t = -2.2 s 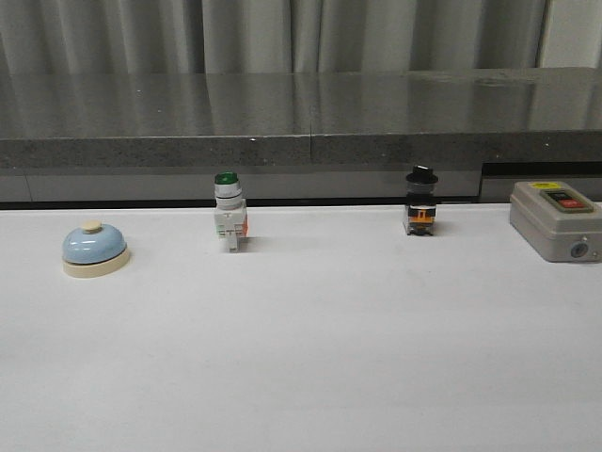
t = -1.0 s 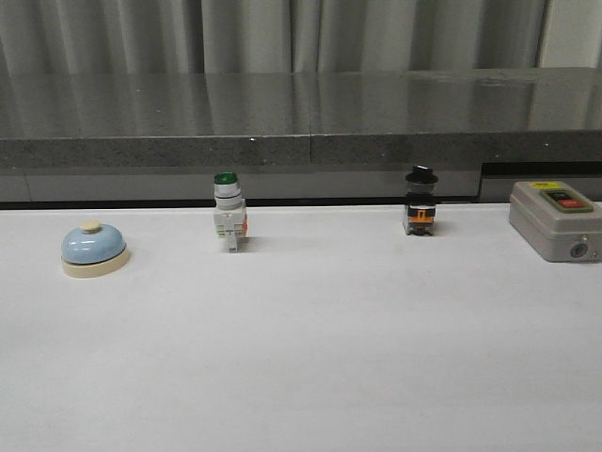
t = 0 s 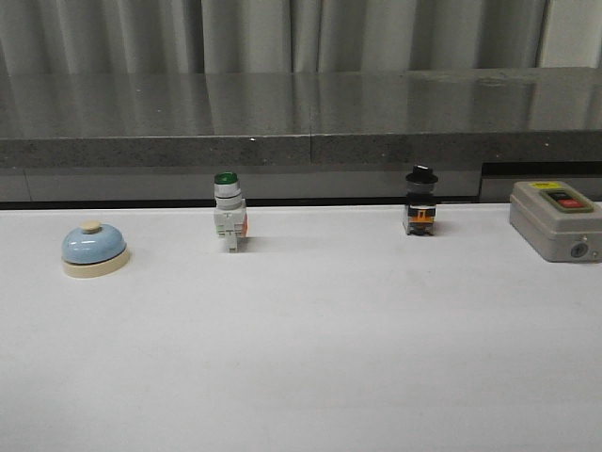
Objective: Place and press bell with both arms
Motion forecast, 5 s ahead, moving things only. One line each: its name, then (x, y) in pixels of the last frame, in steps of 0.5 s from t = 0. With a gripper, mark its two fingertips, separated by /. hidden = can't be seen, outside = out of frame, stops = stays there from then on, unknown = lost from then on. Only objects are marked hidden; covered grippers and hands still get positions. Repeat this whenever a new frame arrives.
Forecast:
blue bell with cream base: (95, 250) (95, 250) (95, 250) (95, 250) (95, 250) (95, 250) (95, 250) (84, 220) (141, 184) (247, 222) (302, 265)
robot's left gripper: outside outside outside (18, 145)/(89, 141) (56, 228)/(120, 225) (65, 248)/(127, 246) (69, 260)/(125, 258) (65, 257)/(112, 255) (102, 172)/(152, 170) (258, 216)/(309, 222) (290, 274)/(337, 284)

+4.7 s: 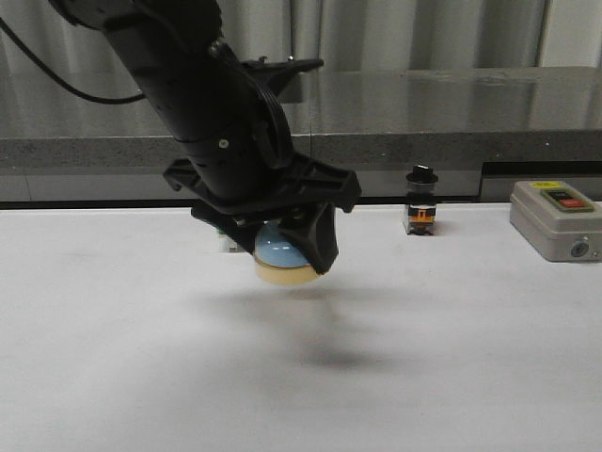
blue bell with cream base: (289, 253) (311, 273) (312, 290) stops
robot's left gripper: (273, 255)/(322, 265) (296, 276)/(345, 287) (289, 281)/(351, 296) (233, 188)/(295, 195) outside/(64, 138) outside outside stops

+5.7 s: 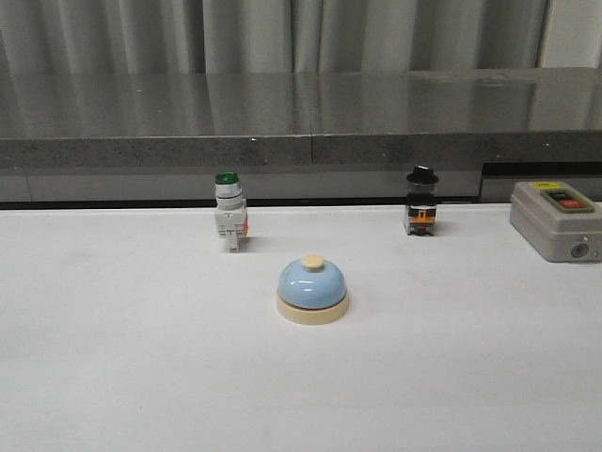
robot's right gripper: outside outside outside outside outside (533, 134)/(533, 134) (350, 207)/(350, 207) (309, 239)/(309, 239) (309, 257)/(309, 257) (353, 115)/(353, 115) (595, 35)/(595, 35)

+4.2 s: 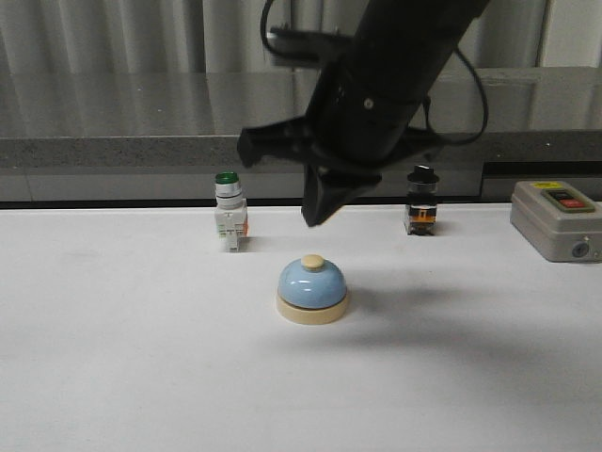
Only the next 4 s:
robot's right gripper: (308, 222)/(308, 222) (424, 71)/(424, 71) outside outside stops

